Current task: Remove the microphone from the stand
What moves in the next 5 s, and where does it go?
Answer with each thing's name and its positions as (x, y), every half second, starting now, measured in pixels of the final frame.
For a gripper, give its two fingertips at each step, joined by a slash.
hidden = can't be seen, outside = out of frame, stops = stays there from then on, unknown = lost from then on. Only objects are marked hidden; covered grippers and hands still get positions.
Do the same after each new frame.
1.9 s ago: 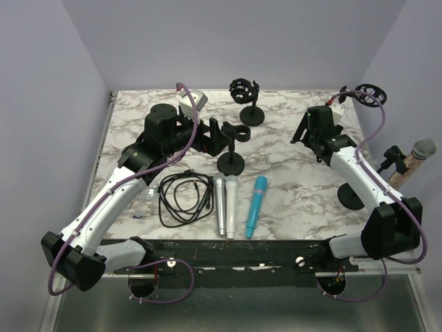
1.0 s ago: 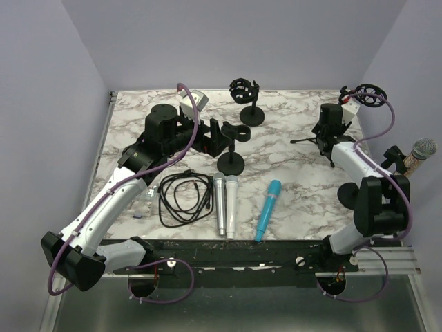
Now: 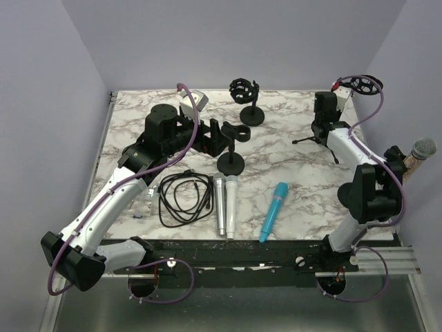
robot's left gripper: (211, 129)/(231, 140) (213, 130)/(233, 141) (214, 131)/(234, 142) (214, 131)/(234, 142) (214, 131)/(234, 142) (214, 131)/(234, 142) (214, 131)/(234, 143) (215, 131)/(235, 143) (216, 132)/(235, 144) (218, 134)/(237, 146) (219, 135)/(238, 147)
robot's right gripper: (326, 123)/(331, 124) (325, 128)/(330, 129) (326, 130)/(330, 129) (315, 134)/(328, 130) (310, 127)/(331, 130) (317, 128)/(330, 134) (320, 125)/(329, 128) (322, 126)/(327, 126) (321, 126)/(325, 124) (311, 129)/(324, 125) (309, 123)/(329, 126)

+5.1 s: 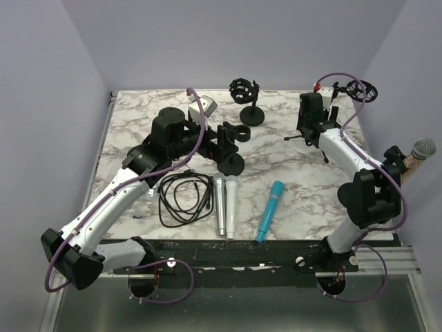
robot's right gripper: (310, 124)/(329, 127) (316, 122)/(327, 125) (317, 120)/(325, 122) (321, 121)/(325, 122) (321, 121)/(325, 120) (310, 121)/(324, 117) (319, 80)/(340, 82) (327, 60)/(354, 67) (320, 79)/(344, 86) (313, 93)/(337, 99) (299, 109)/(322, 115)

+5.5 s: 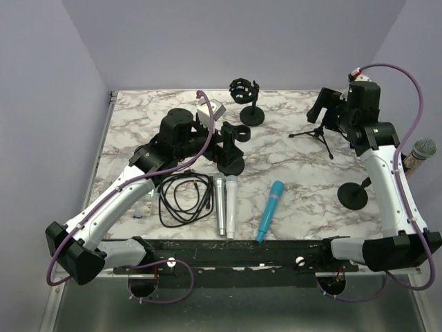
glittery microphone: (410, 166) (410, 166) (410, 166) (410, 166) (410, 163) (407, 157) (403, 153) (391, 141) (361, 121) (315, 105) (301, 104)
black round-base stand with clip: (369, 180) (369, 180) (369, 180) (369, 180) (368, 178) (364, 173) (360, 170) (351, 159) (327, 141) (289, 131) (277, 131)
robot's left gripper: (225, 140)/(243, 153) (228, 142)/(246, 157) (228, 142)/(246, 157) (229, 142)/(246, 157) (231, 144)/(249, 160) (233, 146)/(250, 162) (233, 146)/(251, 162) (233, 146)/(251, 162) (232, 145)/(250, 161) (228, 142)/(247, 158) (225, 140)/(245, 156)
robot's right gripper: (311, 113)/(335, 121) (338, 133)/(365, 147) (348, 161)/(368, 181) (357, 169)/(373, 189) (356, 164)/(372, 183) (359, 163)/(373, 179) (361, 166)/(367, 173) (350, 158)/(355, 162) (322, 142)/(327, 145) (281, 131)/(286, 133) (263, 135)/(278, 137)

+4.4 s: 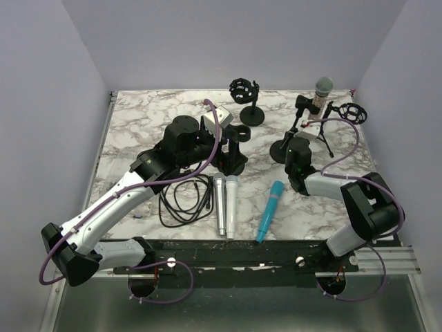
glittery microphone: (318, 105) (304, 104) (296, 104) stops
black round-base stand with clip: (291, 131) (280, 131) (274, 132) stops
robot's left gripper: (229, 142)/(247, 159) (225, 140)/(245, 156) (224, 144)/(243, 160) (228, 138)/(245, 160) (231, 138)/(247, 160) (238, 124)/(256, 144) (249, 107)/(265, 129) (263, 93)/(274, 115) (271, 94)/(277, 118) (277, 91)/(282, 112) (278, 100)/(278, 103)
robot's right gripper: (287, 132)/(292, 134) (267, 133)/(276, 135) (266, 134)/(288, 137) (282, 122)/(308, 126) (275, 94)/(303, 96) (286, 87)/(315, 89) (282, 88)/(307, 86) (286, 89)/(301, 87) stops

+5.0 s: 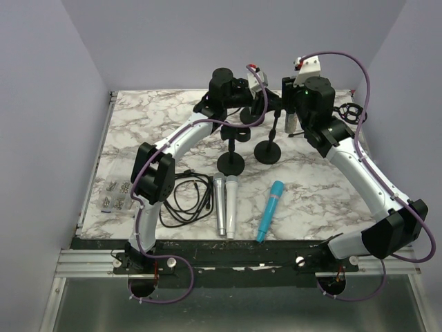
glittery microphone: (294, 104) (298, 105) (313, 101) (322, 99) (320, 99) (319, 100) (316, 102) (317, 106) (313, 123) (304, 169) (292, 199)
black round-base stand with clip: (274, 133) (274, 133) (274, 133) (273, 134) (273, 136) (273, 137) (273, 141) stops
robot's left gripper: (277, 99)/(279, 104) (276, 99)/(278, 103) (278, 99)/(280, 104) (275, 110)/(278, 115) (275, 112)/(278, 117) (276, 114)/(279, 119) (276, 121)/(279, 126) (276, 107)/(289, 122) (254, 96)/(272, 110) (209, 123)/(230, 138) (199, 122)/(222, 139)
robot's right gripper: (284, 90)/(299, 88) (292, 90)/(307, 89) (317, 82)/(334, 84) (319, 84)/(336, 86) (317, 83)/(334, 85) (316, 84)/(333, 87) (314, 85)/(331, 88) (315, 89)/(332, 91) (313, 104)/(329, 107) (300, 154)/(314, 157) (288, 183)/(301, 186)

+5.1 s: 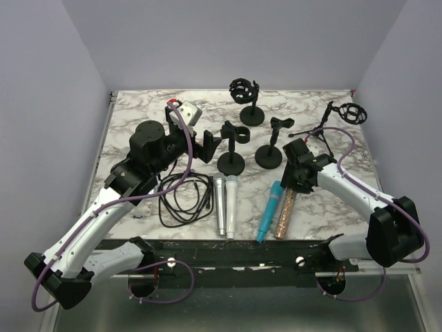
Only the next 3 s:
glittery microphone: (288, 206) (278, 205) (270, 204) (265, 204) (258, 203) stops
blue microphone: (270, 210) (256, 207) (242, 205) stops
robot's left gripper: (197, 121)/(221, 138) (195, 120)/(219, 136) (194, 120)/(219, 135) (194, 122)/(219, 136) (190, 126)/(215, 141) (151, 130)/(180, 145) (124, 138)/(155, 150)
robot's right gripper: (286, 186)/(298, 190) (274, 186)/(285, 191) (266, 185)/(275, 189) (260, 183)/(275, 189) (265, 168)/(284, 172) (290, 134)/(314, 139) (324, 128)/(351, 134)

